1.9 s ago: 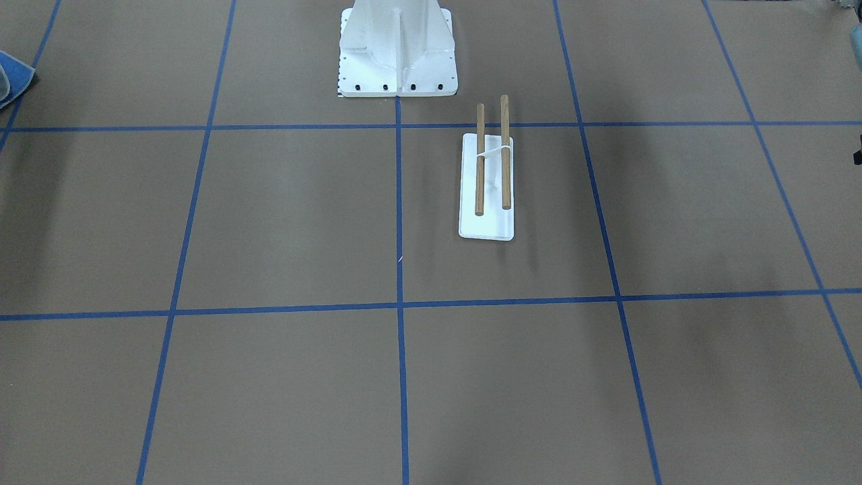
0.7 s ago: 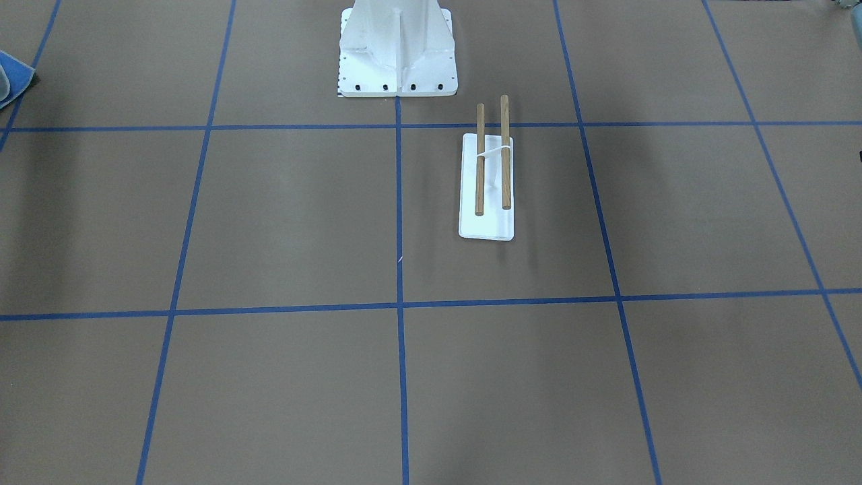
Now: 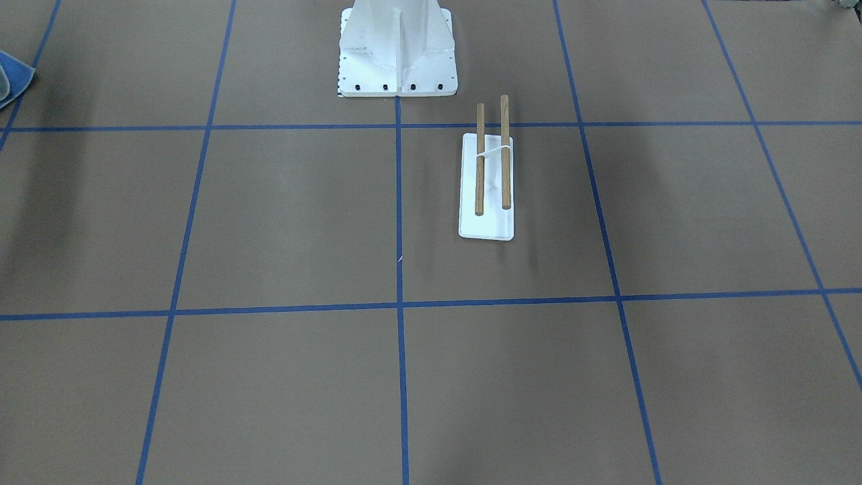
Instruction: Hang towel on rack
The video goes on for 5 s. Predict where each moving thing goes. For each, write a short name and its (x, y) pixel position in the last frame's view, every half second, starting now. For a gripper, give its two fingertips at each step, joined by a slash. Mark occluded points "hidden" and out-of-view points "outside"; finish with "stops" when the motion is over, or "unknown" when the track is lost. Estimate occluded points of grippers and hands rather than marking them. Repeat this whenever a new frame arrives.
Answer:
grey and blue towel: (9, 78) (9, 78) (9, 78) (9, 78) (9, 78) (9, 78) (9, 78) (9, 78) (9, 81) (8, 91) (11, 148)

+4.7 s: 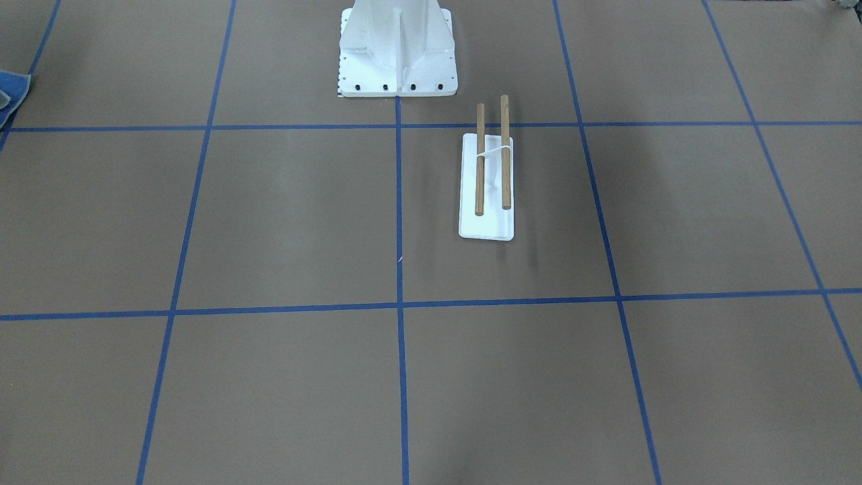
grey and blue towel: (8, 94) (12, 178) (17, 261) (96, 273) (195, 267) (295, 243) (367, 219) (398, 205) (407, 200) stops
robot's left gripper: outside outside outside outside (849, 224)/(792, 207) (681, 211)/(642, 210) (555, 198)/(514, 202) (509, 193)/(467, 197) (479, 188)/(440, 190) (467, 182)/(428, 182) (451, 182)/(431, 182)
robot's right gripper: outside outside outside outside (148, 249)/(147, 249) (281, 207)/(280, 207) (354, 183)/(353, 183) (392, 163)/(392, 163) (408, 156)/(408, 156) (416, 150)/(415, 150) (419, 149)/(418, 149)

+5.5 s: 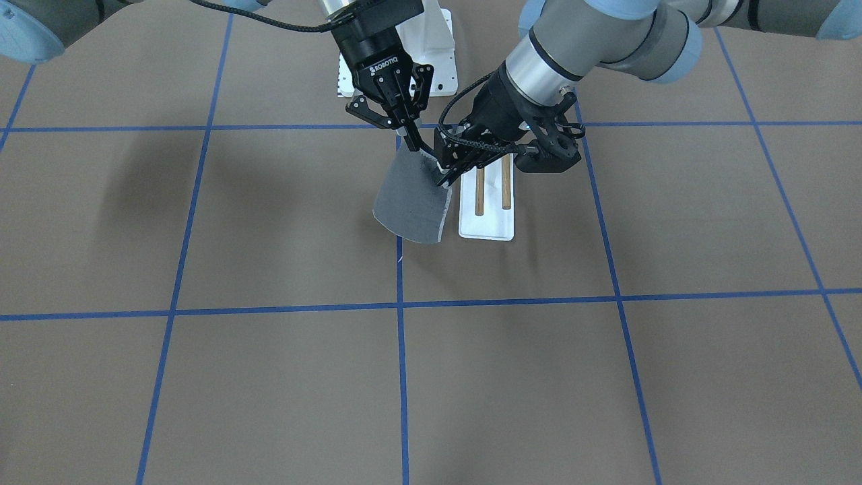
grey and blue towel: (412, 198) (417, 200) (428, 206) (443, 201) (460, 186) (478, 172) (495, 166) (509, 169) (499, 171) (492, 172) (492, 172)
robot's left gripper: (443, 181)/(435, 181) (440, 181)/(439, 181) (441, 178)/(440, 178) (448, 161)/(447, 161) (464, 128)/(463, 128) (516, 130)/(515, 130) (566, 144)/(565, 143) (594, 173)/(593, 173) (617, 200)/(596, 191) (701, 233)/(652, 217) outside/(806, 225)
robot's right gripper: (419, 149)/(419, 149) (420, 146)/(419, 146) (428, 135)/(394, 153) (349, 175)/(288, 198) (226, 235)/(157, 253) (105, 284)/(28, 305) (2, 299)/outside outside outside outside outside

